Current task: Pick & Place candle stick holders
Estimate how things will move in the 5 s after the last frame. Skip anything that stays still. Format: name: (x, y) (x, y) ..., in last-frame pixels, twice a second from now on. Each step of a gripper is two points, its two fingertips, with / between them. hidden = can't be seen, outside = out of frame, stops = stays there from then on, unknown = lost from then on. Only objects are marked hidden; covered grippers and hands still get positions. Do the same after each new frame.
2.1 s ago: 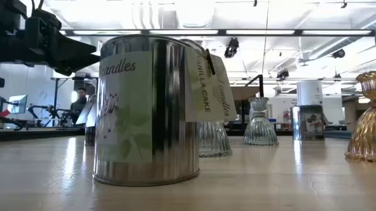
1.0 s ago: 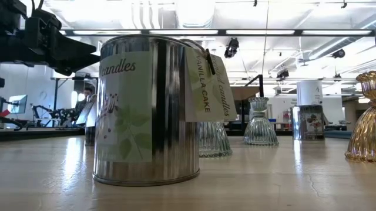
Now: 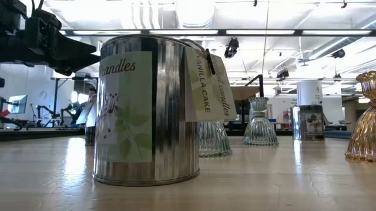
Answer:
robot's right gripper: outside outside/(285, 8) (287, 48)/(314, 51) (295, 86)/(326, 90) (306, 111)/(342, 112) (304, 118)/(339, 114) (302, 117)/(336, 113) (300, 120)/(332, 116) (299, 122)/(330, 118) (295, 124)/(326, 119) (292, 124)/(322, 120)

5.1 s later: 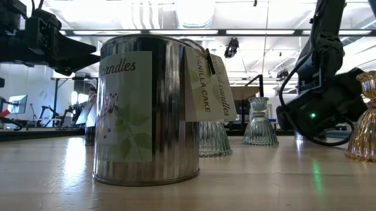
silver tin candle with label: (308, 123) (309, 123) (310, 123) (309, 99) (307, 74) (295, 44) (270, 39) (241, 45) (226, 59) (224, 67) (225, 74)
robot's right gripper: (293, 125)/(323, 121) (294, 125)/(324, 120) (295, 124)/(322, 121) (298, 107)/(324, 103) (292, 75)/(316, 72) (282, 41)/(305, 38) (260, 30)/(282, 27) (231, 40)/(251, 40) (215, 54)/(233, 56) (212, 65)/(229, 67) (215, 76)/(231, 77)

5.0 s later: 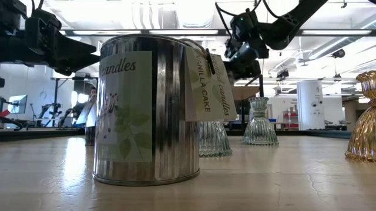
robot's right gripper: (215, 76)/(231, 77) (216, 80)/(232, 82) (216, 82)/(233, 83) (218, 83)/(235, 83) (216, 81)/(233, 82) (216, 82)/(234, 83) (216, 78)/(234, 78) (218, 70)/(236, 71) (220, 59)/(237, 61) (236, 18)/(251, 19) outside

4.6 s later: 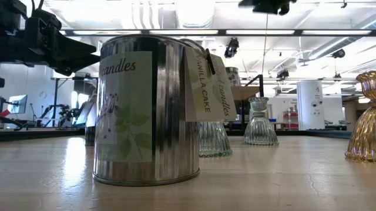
robot's right gripper: (239, 6)/(252, 11) outside outside outside outside outside/(299, 19) (272, 44)/(292, 54) (257, 52)/(277, 66) (253, 72)/(278, 77) (257, 82)/(275, 84) (269, 84)/(284, 88)

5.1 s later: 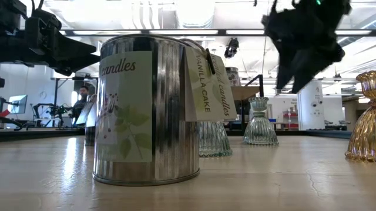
clear ribbed glass candlestick holder: (260, 122) (260, 122) (260, 122) (260, 122) (260, 122) (260, 122) (260, 121) (257, 117) (239, 78) (222, 41) (201, 52)
robot's right gripper: (277, 90)/(291, 92) (276, 107)/(292, 107) (277, 102)/(293, 106) (268, 113)/(279, 117) (262, 112)/(272, 115) (255, 110)/(265, 113) (248, 114)/(258, 117) (248, 114)/(253, 116) (233, 70)/(238, 73) (215, 37)/(221, 40) (197, 51)/(203, 52)

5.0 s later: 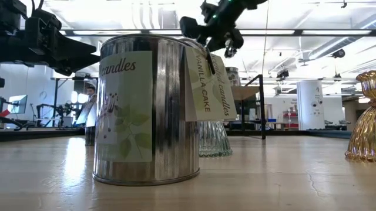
robot's right gripper: (197, 51)/(203, 52) (196, 61)/(202, 62) (199, 72)/(205, 73) (202, 76)/(208, 76) (198, 72)/(208, 72) (198, 59)/(211, 60) (203, 26)/(214, 27) outside outside outside/(227, 5) (208, 26)/(221, 34)

